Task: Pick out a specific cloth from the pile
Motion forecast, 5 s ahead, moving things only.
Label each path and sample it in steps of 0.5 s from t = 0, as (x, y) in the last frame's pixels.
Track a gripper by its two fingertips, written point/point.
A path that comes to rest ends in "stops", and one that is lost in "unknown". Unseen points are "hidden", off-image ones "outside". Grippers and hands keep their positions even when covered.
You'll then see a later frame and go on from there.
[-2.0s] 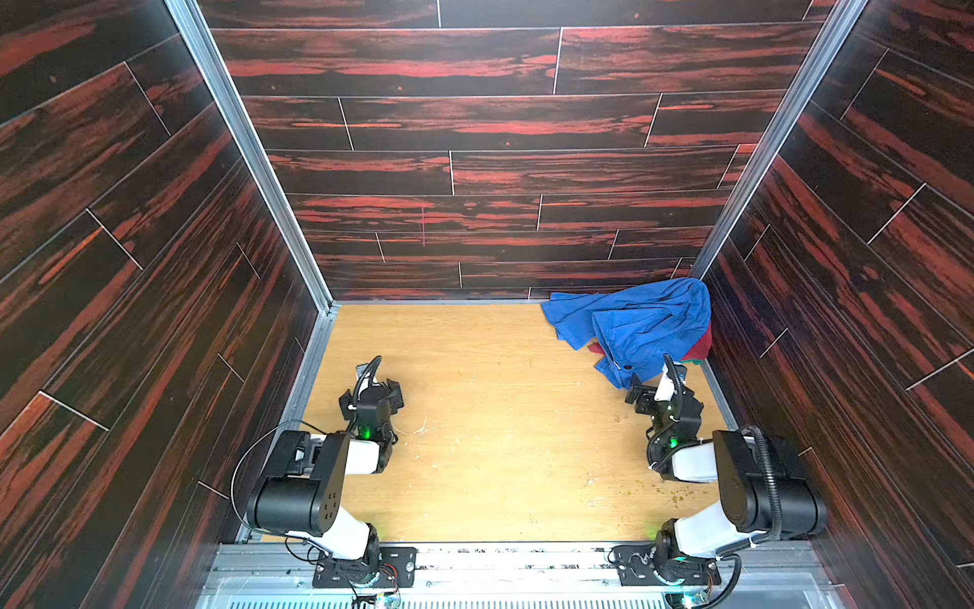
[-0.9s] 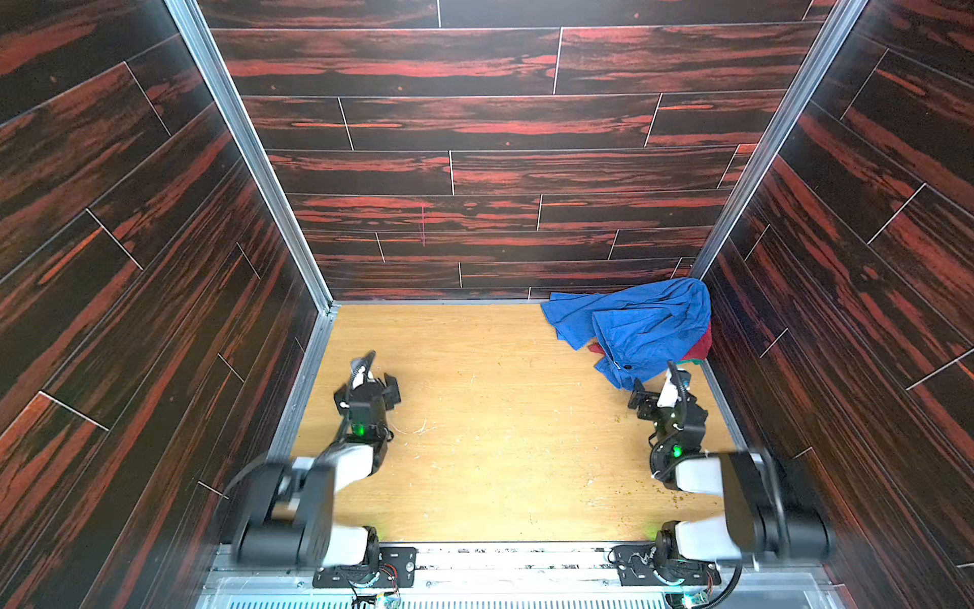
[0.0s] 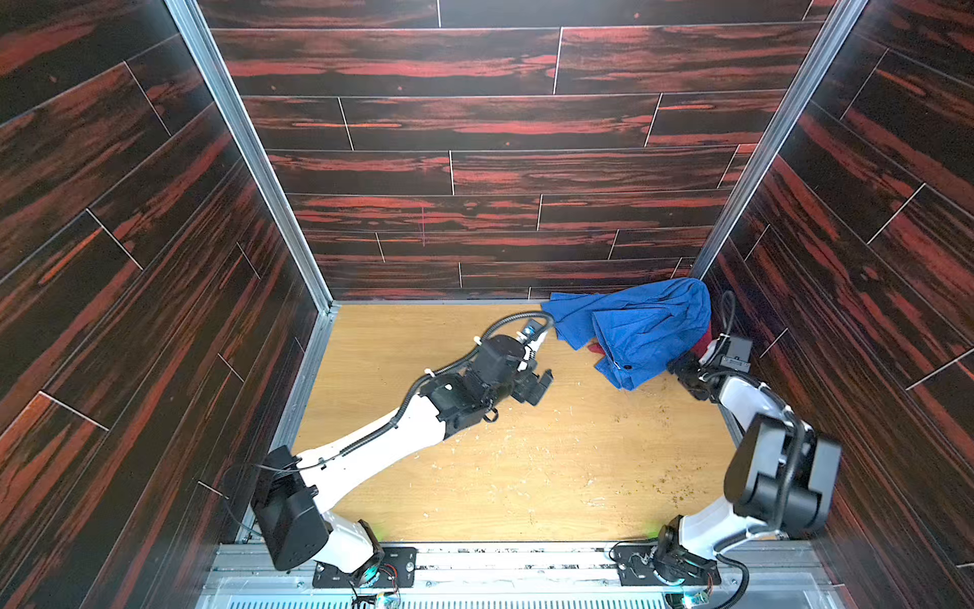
green cloth: hidden (682, 350) (682, 350) hidden hidden hidden hidden hidden hidden (689, 328) (699, 266)
dark red cloth: (667, 340) (667, 340) (667, 340) (667, 340) (667, 340) (667, 340) (667, 340) (667, 340) (667, 340) (671, 344) (681, 355)
robot's left gripper: (511, 346)/(547, 371) (522, 353)/(553, 383) (526, 355)/(553, 391) (523, 347)/(552, 377) (516, 347)/(547, 374) (514, 348)/(546, 374) (511, 347)/(542, 372) (509, 349)/(540, 374) (508, 350)/(539, 374) (504, 343)/(538, 366) (481, 338)/(518, 362)
robot's right gripper: (669, 363)/(685, 379) (686, 376)/(695, 389) (690, 374)/(696, 383) (691, 359)/(696, 367) (689, 356)/(694, 361) (689, 363)/(696, 368) (684, 359)/(693, 363) (681, 360)/(690, 363) (681, 362)/(682, 362) (699, 313)/(699, 314) (702, 160)/(703, 160)

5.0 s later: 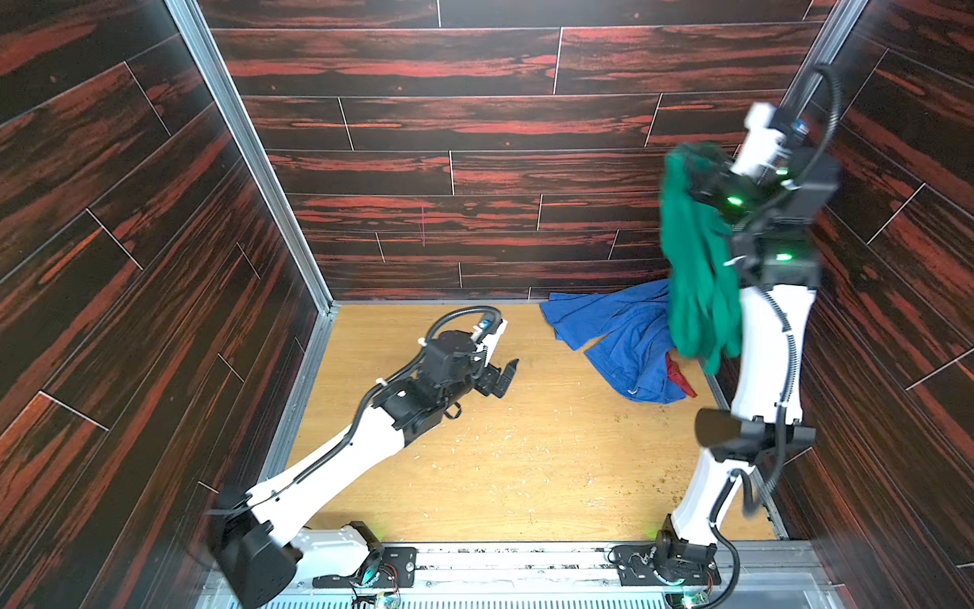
green cloth: (700, 262) (515, 290) (438, 343) (427, 361) (428, 362) (428, 362) (428, 362) (425, 362) (409, 315) (412, 315) (411, 346)
robot's left gripper: (480, 338)/(516, 362) (414, 345)/(460, 360) (403, 377)/(446, 386) (414, 361)/(443, 362) (392, 371)/(420, 375) (400, 361)/(416, 365) (406, 372)/(412, 373) (397, 317)/(398, 318) (391, 231)/(392, 231) (380, 253)/(381, 253) (414, 291)/(414, 291)
robot's right gripper: (691, 150)/(691, 151) (495, 189)/(495, 189) (488, 314)/(509, 321) (561, 353)/(588, 355) (553, 401)/(577, 404) (551, 401)/(573, 404) stops

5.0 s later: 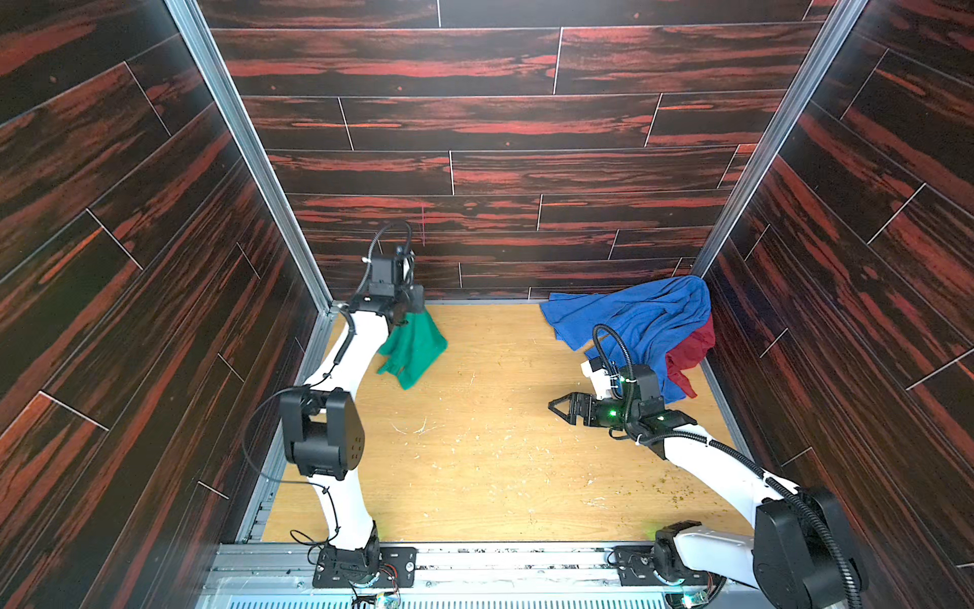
green cloth: (411, 346) (411, 346) (409, 347) (417, 350) (416, 347) (416, 343) (408, 335) (396, 319) (398, 314) (394, 326) (389, 335)
robot's left gripper: (414, 291)/(414, 291) (403, 302)/(404, 302) (381, 326)/(382, 326) (367, 327)/(398, 327) (401, 347)/(424, 370) (396, 342)/(418, 361) (407, 357)/(410, 359) (370, 297)/(375, 299) (390, 299)/(395, 297) (377, 319)/(382, 317) (398, 332)/(403, 333)

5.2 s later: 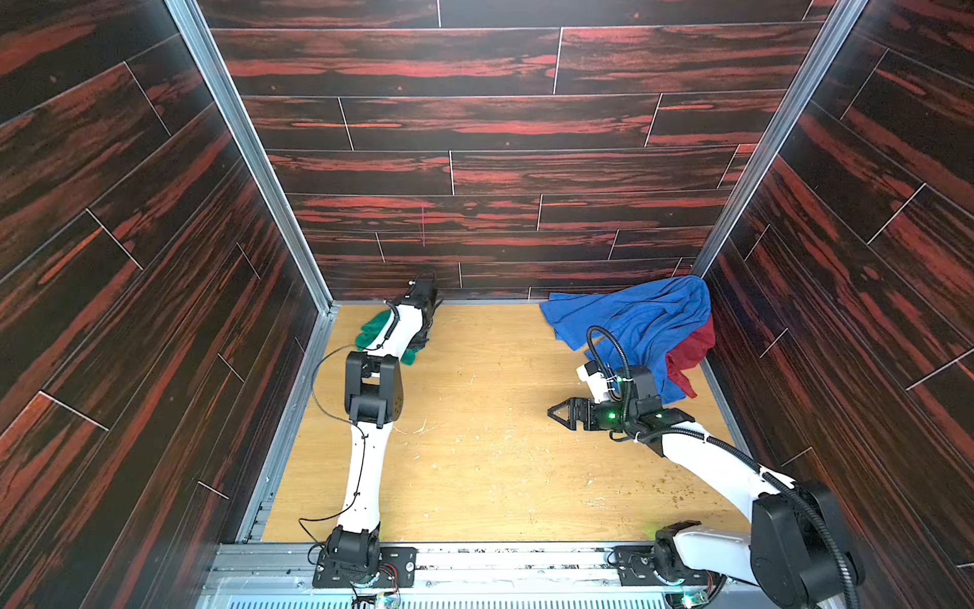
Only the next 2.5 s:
robot's left gripper: (395, 343)/(400, 344) (396, 348)/(400, 348) (384, 343)/(397, 341) (365, 327)/(393, 325) (328, 369)/(369, 356) (340, 405)/(376, 392)
robot's right gripper: (548, 413)/(569, 414) (549, 413)/(571, 414) (551, 414)/(574, 414) (552, 413)/(576, 413) (616, 379)/(647, 389) (630, 400)/(667, 408)

